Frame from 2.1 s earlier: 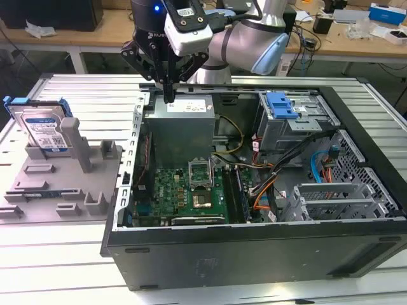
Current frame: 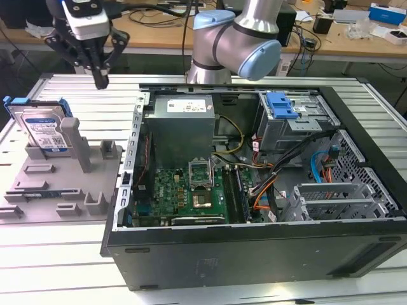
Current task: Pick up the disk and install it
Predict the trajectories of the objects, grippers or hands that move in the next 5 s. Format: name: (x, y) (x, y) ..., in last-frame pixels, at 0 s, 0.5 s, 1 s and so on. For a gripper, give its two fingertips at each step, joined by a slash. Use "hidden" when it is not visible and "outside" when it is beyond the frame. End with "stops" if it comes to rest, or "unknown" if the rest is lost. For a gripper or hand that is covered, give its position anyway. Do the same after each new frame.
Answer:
gripper: (101, 86)/(101, 86) (86, 83)/(86, 83) (75, 81)/(75, 81) (62, 79)/(61, 79) (53, 78)/(53, 78) (52, 79)/(52, 79) stops

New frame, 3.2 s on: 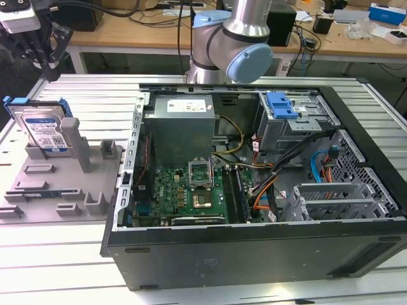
gripper: (52, 79)/(52, 79) (52, 79)/(52, 79) (52, 80)/(52, 80) (51, 80)/(51, 81) (50, 81)/(50, 81) (52, 81)/(46, 82) (60, 79)/(36, 84) (62, 77)/(34, 85) (61, 78)/(34, 87) (61, 78)/(36, 89) (61, 78)/(38, 90)

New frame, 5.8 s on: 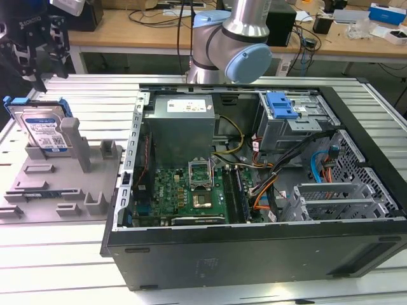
gripper: (60, 78)/(41, 91) (59, 77)/(43, 91) (58, 78)/(46, 91) (57, 78)/(48, 92) (57, 78)/(48, 92) (49, 79)/(39, 93) (33, 80)/(21, 94) (25, 83)/(13, 97) (25, 87)/(14, 101) (25, 90)/(14, 105) (26, 93)/(15, 107)

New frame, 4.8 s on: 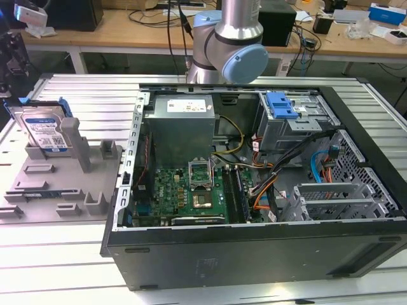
gripper: (26, 92)/(14, 106) (26, 94)/(15, 108) (27, 96)/(15, 111) (27, 99)/(16, 113) (28, 100)/(17, 115) (29, 103)/(18, 118) (29, 105)/(19, 119) (29, 108)/(21, 118) stops

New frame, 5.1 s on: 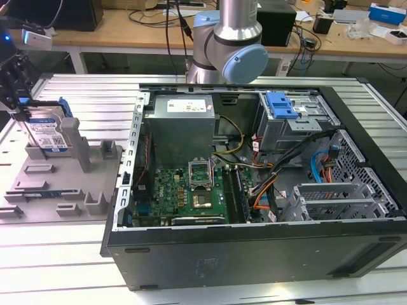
hard drive in blue caddy: (45, 128) (45, 128) (45, 128) (45, 128) (45, 128) (44, 126) (42, 124) (41, 121) (39, 116) (35, 108) (32, 99)
gripper: (30, 110)/(22, 121) (30, 110)/(22, 121) (30, 111)/(22, 121) (29, 112)/(23, 120) (29, 112)/(23, 120) (29, 112)/(23, 120) (29, 112)/(23, 120) (27, 109)/(21, 117) (22, 100)/(16, 108) (19, 94)/(13, 102) (13, 82)/(6, 90)

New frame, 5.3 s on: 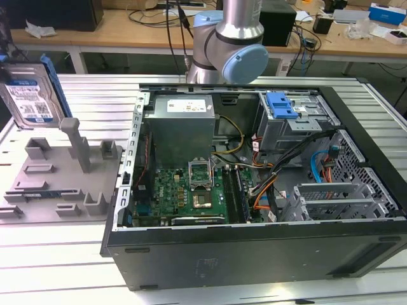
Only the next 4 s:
hard drive in blue caddy: (29, 94) (23, 79) (17, 64) (13, 56) (11, 51) (10, 46) (17, 47) (31, 51) (45, 56)
gripper: (8, 73)/(1, 81) outside outside outside outside outside outside outside (14, 29)/(5, 36)

